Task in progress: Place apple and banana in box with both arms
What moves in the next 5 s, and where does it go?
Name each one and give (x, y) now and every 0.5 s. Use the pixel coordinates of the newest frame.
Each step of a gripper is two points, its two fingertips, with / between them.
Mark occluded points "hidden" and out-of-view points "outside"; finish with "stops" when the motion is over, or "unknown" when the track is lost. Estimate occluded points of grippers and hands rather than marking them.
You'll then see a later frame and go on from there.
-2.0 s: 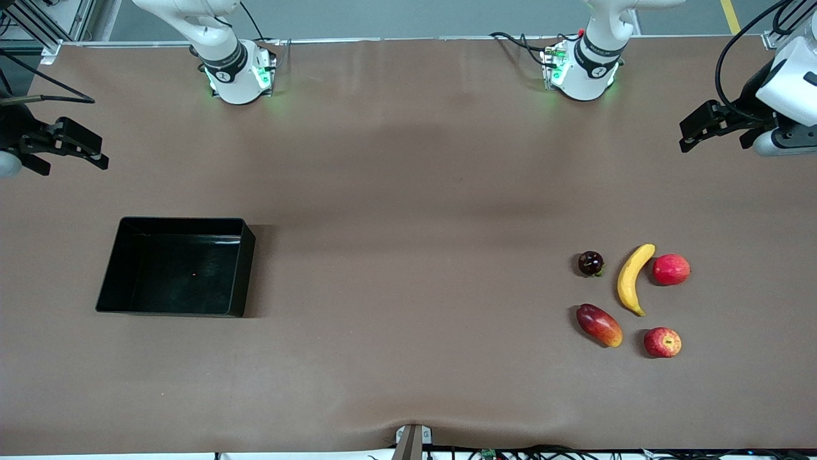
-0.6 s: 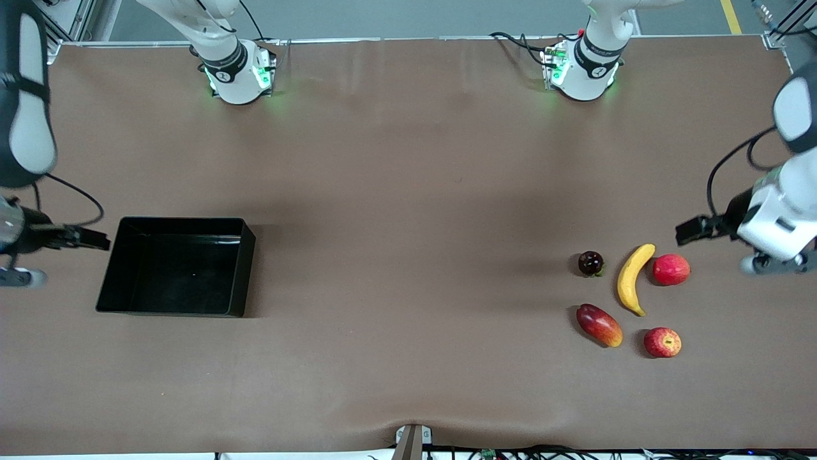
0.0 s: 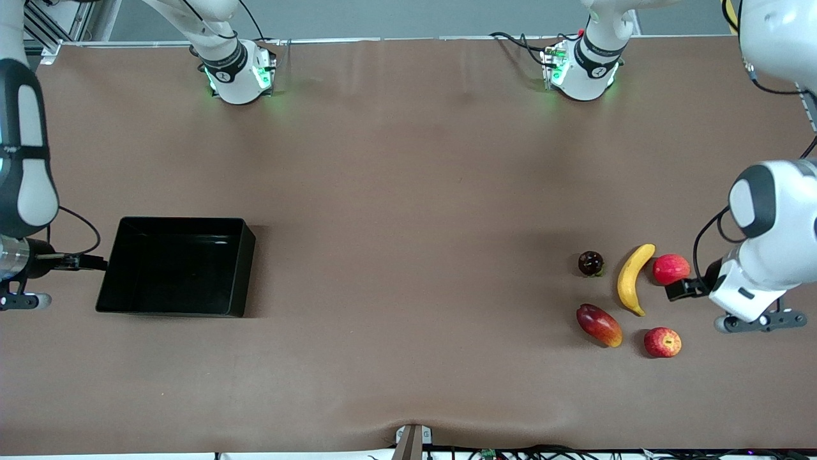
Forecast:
black box: (176, 267) (176, 267) (177, 267) (197, 260) (220, 252) (287, 245) (368, 252) (414, 243) (450, 237) stops
red-yellow apple: (663, 342) (663, 342) (663, 342) (663, 343) (665, 343) (677, 335) (661, 294) (596, 261) (534, 234) (498, 225) hidden
robot's left gripper: (671, 298)/(714, 294) (663, 329)/(704, 331) (654, 342)/(694, 346) (646, 346)/(684, 350) (653, 349)/(680, 352) (667, 341)/(697, 344) (648, 296)/(681, 299) (590, 258)/(621, 258) (520, 235)/(550, 235) (481, 221)/(507, 220) (477, 230)/(502, 229)
robot's right gripper: (64, 265)/(103, 265) (92, 262)/(120, 262) (113, 262)/(115, 262) (117, 257)/(119, 257) (149, 253)/(150, 253) (215, 250)/(217, 250) (304, 247)/(306, 247) (362, 231)/(365, 231) (387, 230)/(389, 230) (374, 236)/(398, 236) (302, 242)/(340, 245)

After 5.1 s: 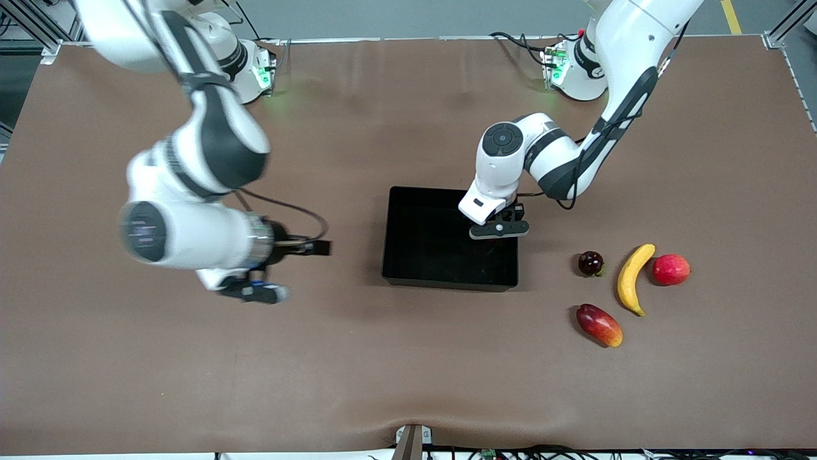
yellow banana: (633, 279) (633, 279) (633, 279) (633, 279) (633, 279) (633, 279) (633, 279) (633, 277) (631, 268) (630, 260) (559, 251)
round red fruit: (670, 270) (670, 270) (670, 270) (670, 270) (670, 270) hidden hidden hidden hidden (694, 300) (693, 299)
robot's left gripper: (477, 231)/(501, 229) (464, 231)/(488, 228) (463, 240)/(497, 235) (502, 250)/(544, 247) (584, 267)/(625, 280) (610, 271)/(646, 288) (613, 278)/(642, 294) (618, 279)/(631, 286) (628, 278)/(642, 283) (614, 263)/(630, 267) (534, 250)/(550, 252)
robot's right gripper: (291, 243)/(329, 248) (175, 249)/(214, 259) (79, 225)/(126, 226) (74, 178)/(125, 178) (69, 172)/(122, 170) (48, 163)/(103, 162) (47, 164)/(101, 164) stops

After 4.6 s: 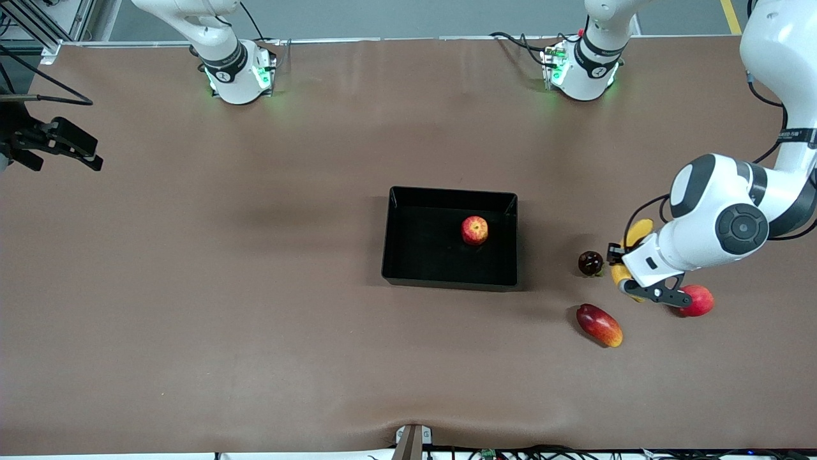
yellow banana: (629, 259) (549, 250) (468, 240) (435, 238) (432, 240) stops
robot's left gripper: (611, 262)/(626, 266) (519, 247)/(535, 248) (439, 241)/(455, 241) (414, 246)/(429, 246) (412, 247)/(426, 247) (415, 252)/(431, 252) (423, 269)/(460, 266) (517, 265)/(563, 253) (621, 230)/(677, 227) (663, 198)/(722, 197) (680, 167)/(740, 165)

